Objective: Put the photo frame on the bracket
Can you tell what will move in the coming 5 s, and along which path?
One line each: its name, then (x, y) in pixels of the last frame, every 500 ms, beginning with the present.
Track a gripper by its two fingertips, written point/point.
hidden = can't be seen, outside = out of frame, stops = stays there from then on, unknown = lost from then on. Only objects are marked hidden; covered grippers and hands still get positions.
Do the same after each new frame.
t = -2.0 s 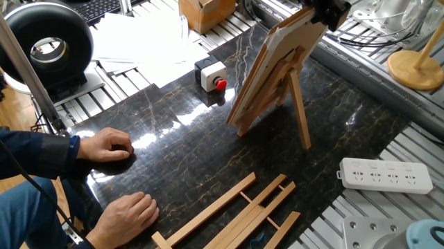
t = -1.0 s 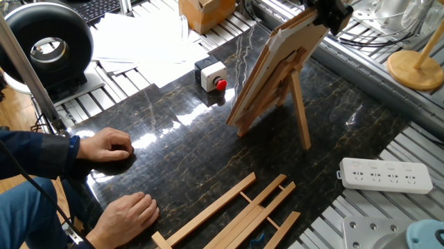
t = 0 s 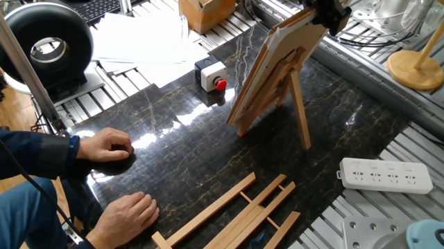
wooden photo frame: (285, 53) (282, 53) (282, 53) (283, 53) (287, 53) (289, 53) (293, 53) (295, 54) stops
gripper: (306, 25)/(300, 19) (307, 28)/(296, 18) (310, 30)/(291, 14) (311, 29)/(291, 14) (317, 23)/(295, 9) (320, 20)/(298, 6) (325, 20)/(303, 6) (327, 22)/(305, 9) (329, 26)/(307, 13) (329, 30)/(308, 17) (333, 32)/(311, 20)

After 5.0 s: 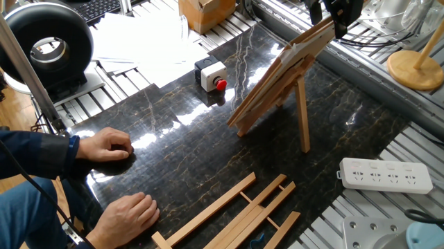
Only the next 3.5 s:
gripper: (333, 32)/(311, 20) (338, 31)/(315, 19) (344, 23)/(321, 11) (354, 12)/(334, 2) outside outside outside (215, 15)/(216, 15)

